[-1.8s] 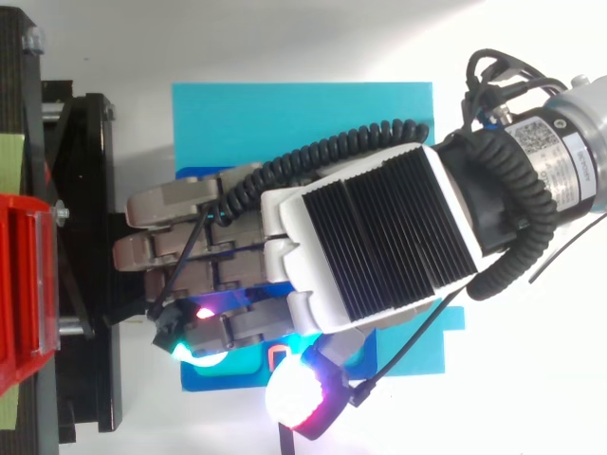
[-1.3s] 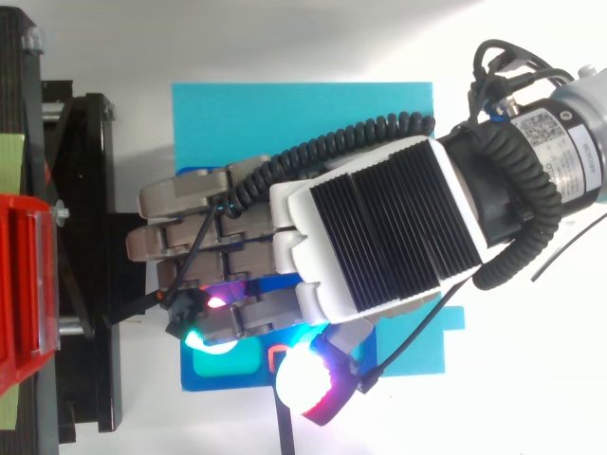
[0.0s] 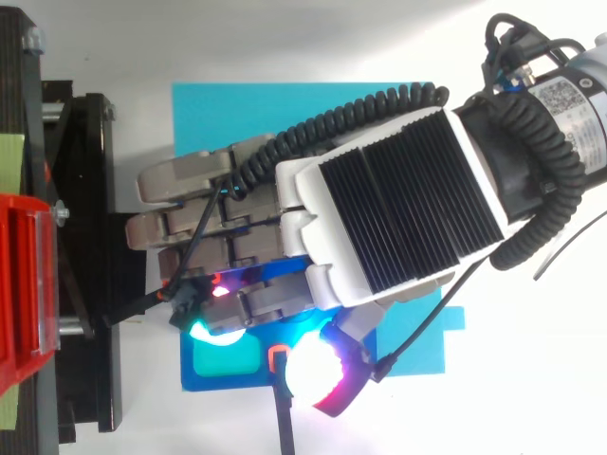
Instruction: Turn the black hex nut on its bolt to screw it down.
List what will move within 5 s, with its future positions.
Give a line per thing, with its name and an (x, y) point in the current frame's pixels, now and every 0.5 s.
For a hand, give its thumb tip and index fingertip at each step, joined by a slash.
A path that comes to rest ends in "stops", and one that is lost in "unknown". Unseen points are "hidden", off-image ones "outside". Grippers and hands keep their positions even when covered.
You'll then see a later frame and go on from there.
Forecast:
five-fingered robot hand: (309, 382)/(217, 333) (317, 364)/(222, 317) (325, 346)/(226, 300) (332, 320)/(232, 278) (337, 301)/(239, 257) (318, 332)/(214, 284) (298, 395)/(192, 345) (301, 415)/(200, 367) (313, 406)/(218, 361) (314, 389)/(222, 342) (315, 392)/(218, 346)

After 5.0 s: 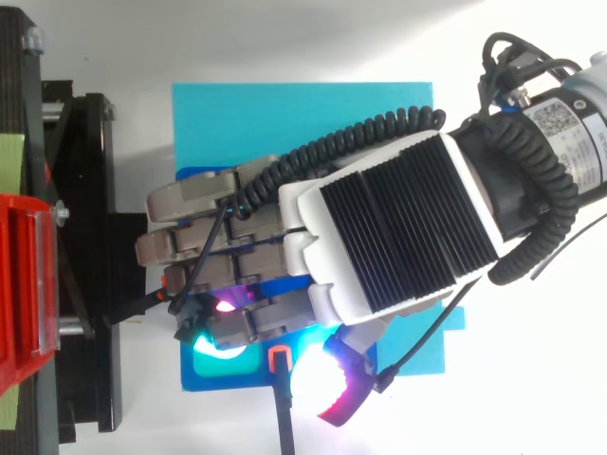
five-fingered robot hand: (315, 392)/(218, 346) (322, 388)/(226, 343) (328, 370)/(229, 329) (334, 348)/(231, 311) (340, 331)/(234, 296) (335, 336)/(227, 298) (327, 346)/(218, 304) (320, 356)/(210, 310) (313, 399)/(209, 353) (306, 441)/(209, 395) (308, 426)/(211, 378)

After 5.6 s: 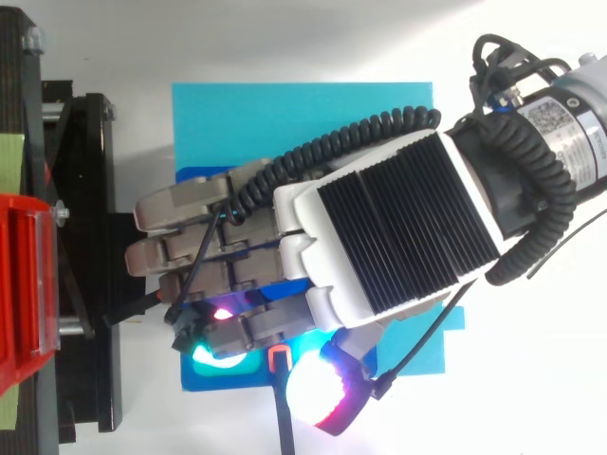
five-fingered robot hand: (311, 401)/(218, 355) (321, 374)/(228, 329) (325, 345)/(230, 301) (319, 375)/(220, 331) (313, 406)/(210, 360) (318, 433)/(214, 393) (323, 420)/(227, 379) (327, 393)/(235, 351) (326, 376)/(234, 334) (324, 365)/(231, 325) (324, 355)/(229, 317)

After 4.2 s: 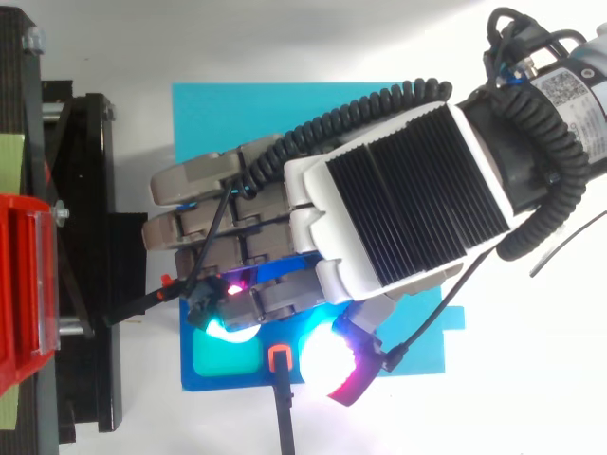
five-fingered robot hand: (323, 372)/(232, 330) (324, 361)/(230, 322) (324, 350)/(228, 313) (328, 332)/(226, 298) (331, 304)/(224, 271) (318, 337)/(214, 297) (308, 404)/(196, 365) (321, 390)/(216, 378) (322, 371)/(223, 356) (313, 356)/(225, 345) (310, 347)/(226, 337)

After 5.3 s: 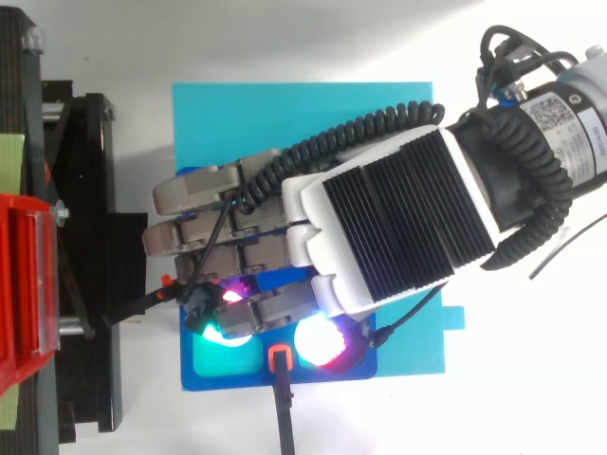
five-fingered robot hand: (315, 346)/(228, 334) (314, 338)/(229, 330) (316, 337)/(229, 328) (319, 347)/(223, 338) (376, 356)/(253, 340) (509, 355)/(364, 304) (574, 336)/(437, 231) (573, 317)/(433, 183) (578, 320)/(423, 179) (589, 332)/(421, 188) (593, 337)/(419, 190)

